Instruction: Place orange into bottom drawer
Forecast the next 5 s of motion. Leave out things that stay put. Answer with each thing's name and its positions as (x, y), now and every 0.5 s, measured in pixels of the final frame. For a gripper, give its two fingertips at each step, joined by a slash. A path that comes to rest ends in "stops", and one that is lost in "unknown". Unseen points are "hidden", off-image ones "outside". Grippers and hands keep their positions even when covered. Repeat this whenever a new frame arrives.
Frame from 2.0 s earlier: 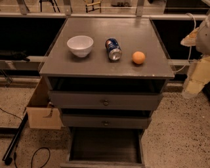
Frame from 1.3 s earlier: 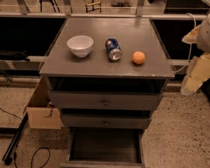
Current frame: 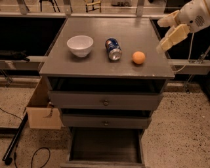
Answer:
robot gripper: (159, 50)/(158, 23) (153, 49)/(153, 24) (152, 49)/(155, 25) (151, 49)/(157, 27) (147, 49)/(155, 28) (146, 56)/(155, 35) (143, 63)/(153, 44) (138, 65)/(148, 46) (136, 64)/(143, 49) (136, 62)/(140, 51) (136, 61)/(139, 52)

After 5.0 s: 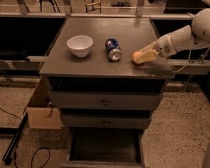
orange: (138, 57) (138, 57) (137, 55) (150, 63) (168, 87) (167, 91) (167, 96) (158, 111) (148, 130) (144, 131) (142, 131)
robot gripper: (136, 61)/(139, 52) (136, 61)/(139, 52) (135, 59)/(137, 50) (147, 68)/(150, 57) (165, 93)/(168, 80) (165, 97)/(168, 84) (164, 100)/(168, 89) (154, 116)/(159, 105) (145, 135)/(150, 125) (140, 135)/(146, 126) (138, 135)/(144, 127)

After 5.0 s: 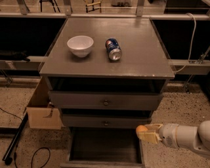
orange: (142, 131) (138, 136) (132, 136) (132, 136) (126, 136) (122, 136) (121, 135) (119, 139) (118, 142) (117, 144) (116, 145)
robot gripper: (138, 135)/(144, 127) (135, 139)/(140, 132) (129, 138)/(135, 133) (129, 139)/(135, 133) (123, 138)/(128, 133) (119, 138)/(124, 133) (118, 136)/(123, 132) (116, 141)/(121, 136) (116, 144)/(120, 139) (114, 146)/(119, 142) (113, 147)/(118, 143)

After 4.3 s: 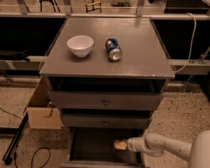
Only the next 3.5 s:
orange: (117, 143) (116, 144) (115, 145) (115, 146) (115, 146) (115, 147) (115, 150) (115, 152)
robot gripper: (115, 146)/(119, 141) (114, 146)/(118, 142) (113, 147)/(117, 143) (112, 147)/(116, 144) (112, 147)/(116, 144) (111, 147)/(117, 144) (109, 148)/(118, 144) (108, 148)/(119, 145)

